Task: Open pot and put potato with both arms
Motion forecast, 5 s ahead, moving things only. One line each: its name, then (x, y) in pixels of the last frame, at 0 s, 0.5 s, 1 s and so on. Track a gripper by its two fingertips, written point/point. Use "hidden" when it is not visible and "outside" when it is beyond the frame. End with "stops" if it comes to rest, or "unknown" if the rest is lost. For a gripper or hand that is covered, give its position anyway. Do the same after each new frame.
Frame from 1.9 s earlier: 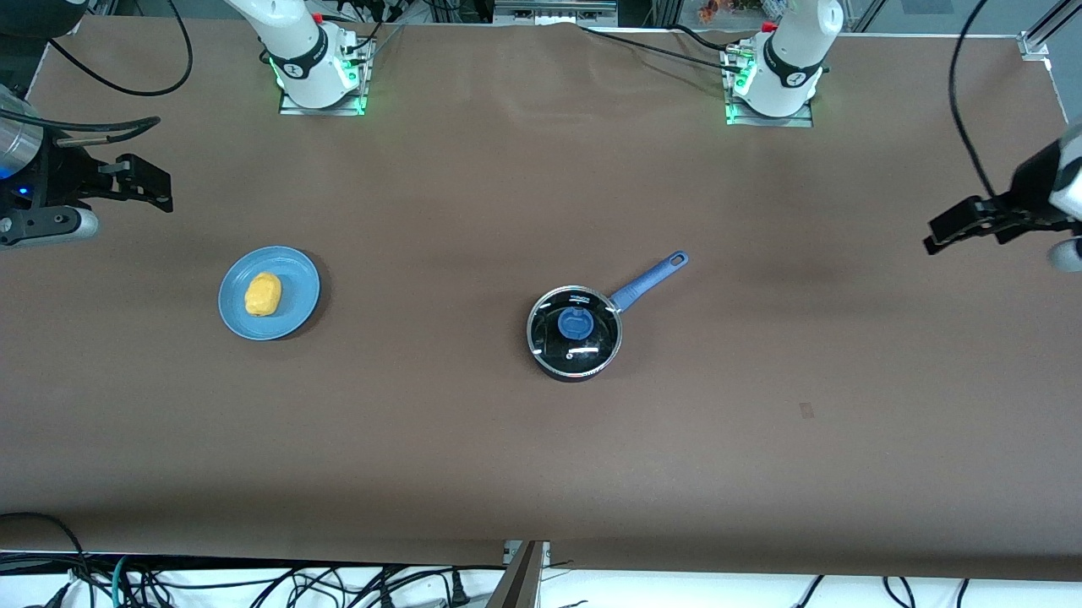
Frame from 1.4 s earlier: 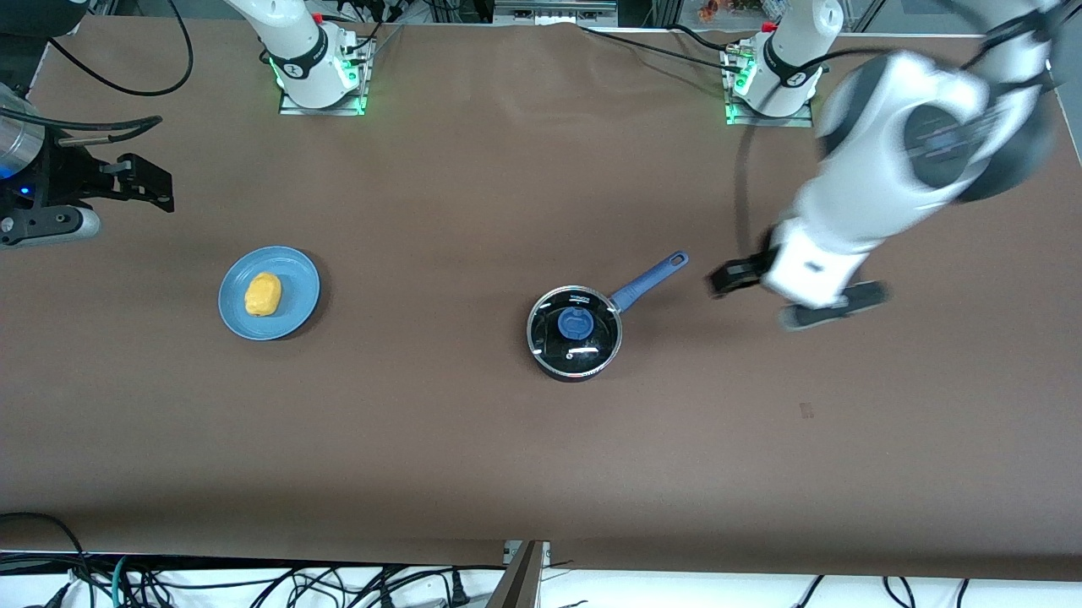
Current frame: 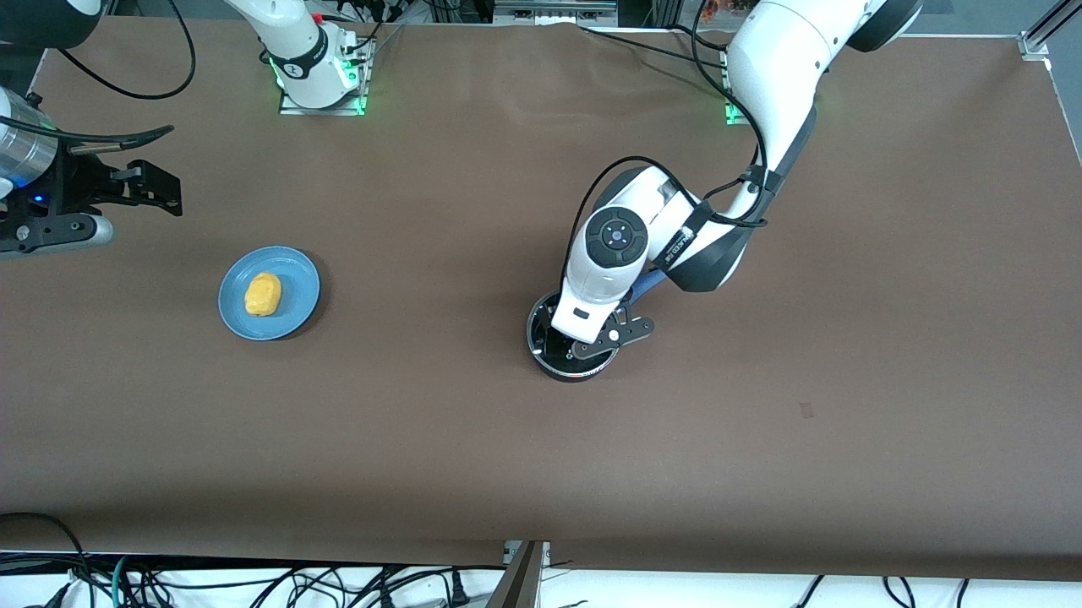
glass lid with blue knob: (575, 331) (575, 331) (575, 331) (579, 331) (605, 334) (661, 353) (787, 371) (830, 359) (809, 338) stops
robot's left gripper: (558, 322)/(603, 306) (555, 329)/(600, 312) (557, 328)/(594, 315) (560, 328)/(591, 317) (581, 324)/(613, 311) (648, 347)/(682, 332) (779, 372)/(816, 358) (825, 361)/(859, 353) (798, 331)/(831, 327) (829, 346)/(879, 342) (903, 321)/(962, 315)
robot's right gripper: (104, 219)/(176, 209) (104, 219)/(176, 209) (104, 219)/(176, 209) (104, 219)/(176, 209) (104, 219)/(176, 210) (105, 222)/(177, 213) (108, 251)/(175, 245) (166, 301)/(221, 297) (213, 298)/(260, 297) (229, 293)/(274, 295) (239, 294)/(282, 297)

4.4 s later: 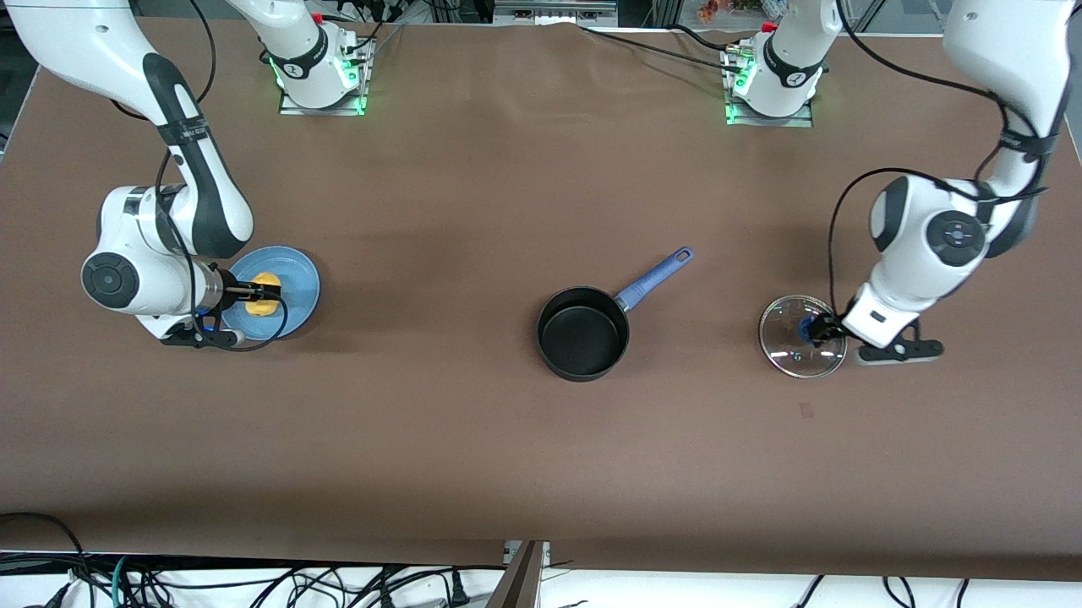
yellow potato: (262, 294) (262, 294) (265, 294) (270, 304) (382, 294) (487, 290) (562, 286) (574, 288) (573, 310) (575, 325) (587, 341)
robot's left gripper: (818, 343)/(866, 339) (890, 332)/(947, 326) (953, 275)/(1020, 267) (947, 275)/(1012, 267) (941, 296)/(1004, 289) stops
robot's right gripper: (228, 292)/(273, 294) (238, 294)/(281, 297) (252, 296)/(278, 299) (254, 306)/(282, 308) (370, 297)/(400, 299) (505, 285)/(533, 291) (551, 286)/(577, 291) (562, 283)/(589, 288) (556, 312)/(582, 317) (560, 320)/(585, 325) (545, 321)/(588, 330)

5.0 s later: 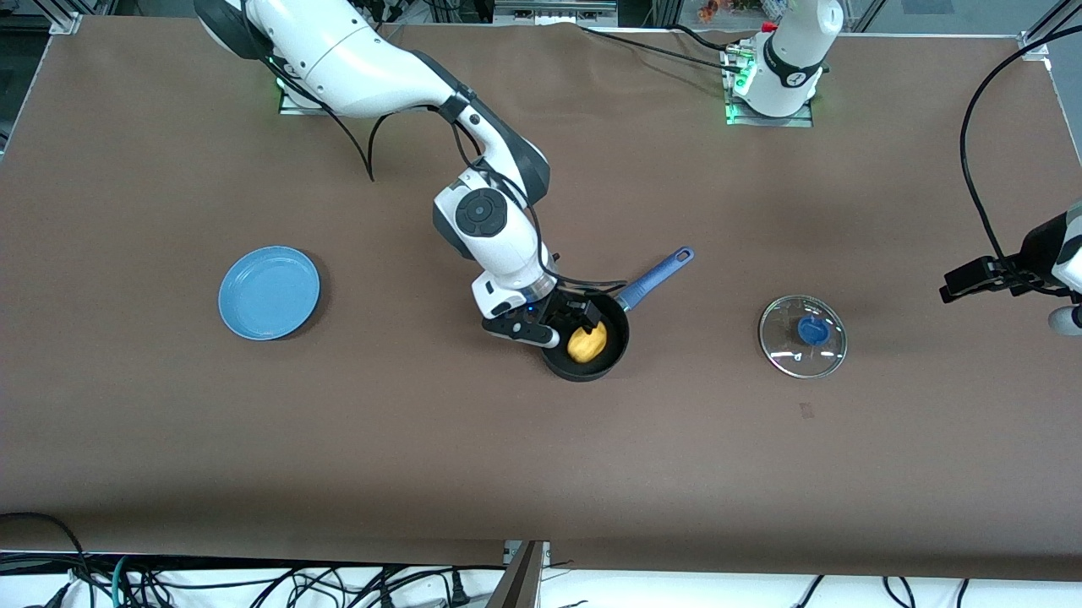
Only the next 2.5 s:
robot's right gripper: (544, 321)/(587, 330) (465, 330)/(515, 333) (268, 323)/(328, 316) (122, 255)/(190, 250) (100, 213)/(171, 209) (97, 208)/(166, 207)

